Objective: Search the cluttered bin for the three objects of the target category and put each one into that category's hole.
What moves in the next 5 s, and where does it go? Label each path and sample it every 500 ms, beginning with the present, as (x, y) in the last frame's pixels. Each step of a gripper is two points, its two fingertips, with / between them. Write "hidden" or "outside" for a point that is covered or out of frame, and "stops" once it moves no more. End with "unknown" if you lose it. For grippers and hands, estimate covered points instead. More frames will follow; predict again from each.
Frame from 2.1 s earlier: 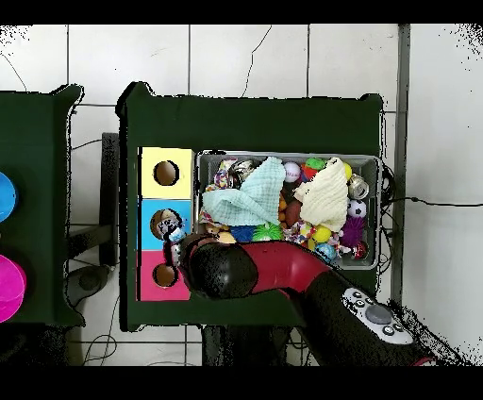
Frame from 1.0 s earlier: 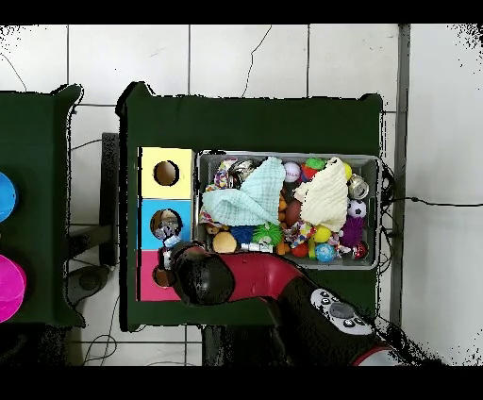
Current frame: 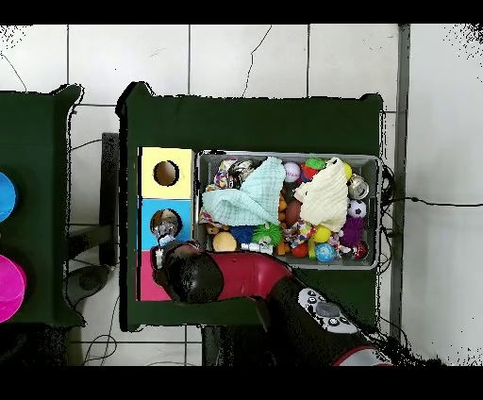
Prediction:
small clear plastic bottle with blue label: (167, 235) (162, 234) (163, 233) (166, 231) (168, 229) (169, 229) (169, 227) (168, 226) (167, 220) (167, 213) (172, 209)
gripper: (163, 246)/(173, 244) (158, 244)/(170, 241) (157, 242)/(172, 239) (163, 239)/(179, 236) (169, 236)/(184, 234) (168, 235)/(184, 233) (167, 234)/(183, 232) (166, 231)/(182, 230) (161, 222)/(177, 221) (161, 213)/(178, 212) (168, 208)/(184, 208)

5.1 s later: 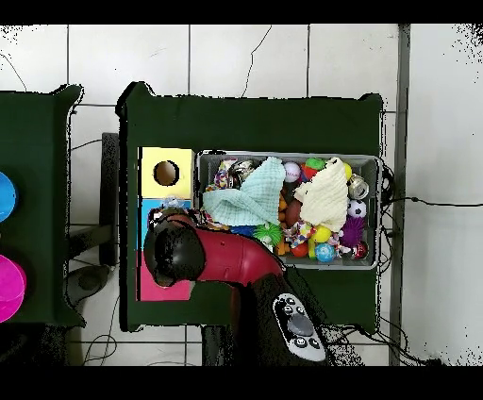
small clear plastic bottle with blue label: (173, 209) (176, 209) (174, 211) (172, 216) (171, 219) stops
gripper: (168, 208)/(184, 208) (172, 209)/(189, 209) (170, 212)/(186, 212) (167, 216)/(183, 216) (167, 222)/(183, 222) (167, 224)/(183, 224) (166, 221)/(182, 222) (163, 221)/(180, 222) (159, 228)/(175, 229) (155, 232)/(172, 234) (156, 239)/(174, 240)

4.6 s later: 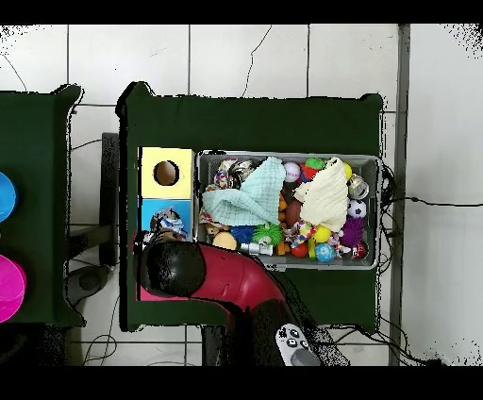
gripper: (155, 234)/(172, 236) (158, 239)/(176, 240) (171, 236)/(188, 237) (185, 227)/(202, 227) (194, 224)/(198, 224) (188, 224)/(188, 224) (185, 221)/(185, 221) (187, 215)/(187, 215) (187, 213)/(187, 213) (181, 215)/(181, 215) (169, 218)/(169, 218)

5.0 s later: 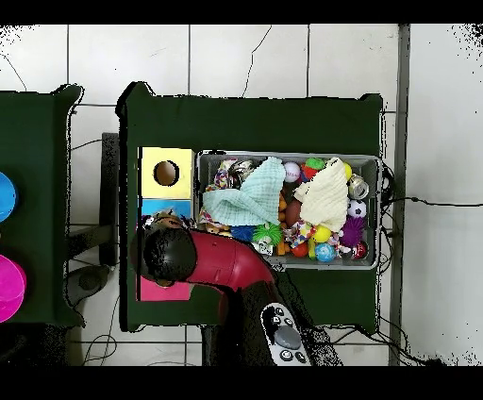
small clear plastic bottle with blue label: (168, 222) (168, 221) (168, 220) (168, 216) (168, 210) (168, 205) (166, 186) (165, 179) stops
gripper: (168, 218)/(168, 218) (166, 218)/(166, 218) (168, 217)/(168, 217) (170, 214)/(170, 214) (171, 204)/(171, 204) (173, 193)/(173, 193) (171, 174)/(171, 174) (173, 168)/(173, 168) (179, 167)/(179, 167) (180, 167)/(180, 167) (182, 171)/(182, 171)

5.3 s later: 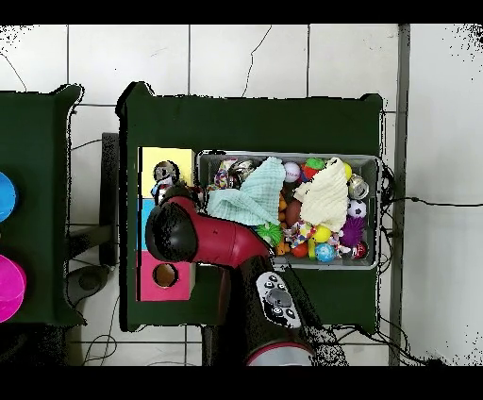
gripper: (184, 180)/(184, 180) (186, 192)/(186, 192) (186, 192)/(186, 192) (179, 195)/(189, 195) (181, 206)/(196, 206) (181, 219)/(196, 218) (178, 233)/(194, 233) (177, 234)/(194, 233) (170, 227)/(187, 226) (155, 203)/(172, 202) (144, 183)/(161, 184)

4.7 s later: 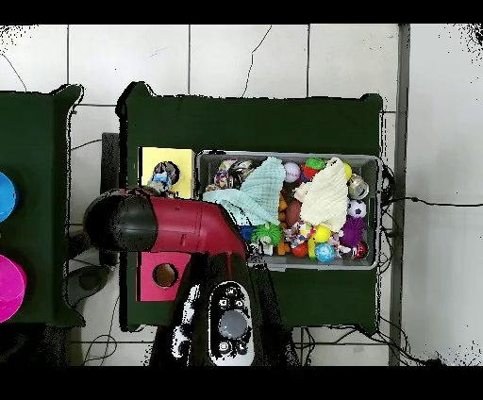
gripper: (148, 193)/(165, 193) (147, 178)/(164, 180) (156, 172)/(173, 174) (163, 173)/(180, 175) (165, 175)/(181, 177) (163, 173)/(179, 175) (162, 173)/(179, 176) (163, 174)/(179, 176) (162, 170)/(178, 173) (166, 170)/(173, 171) (169, 170)/(169, 170)

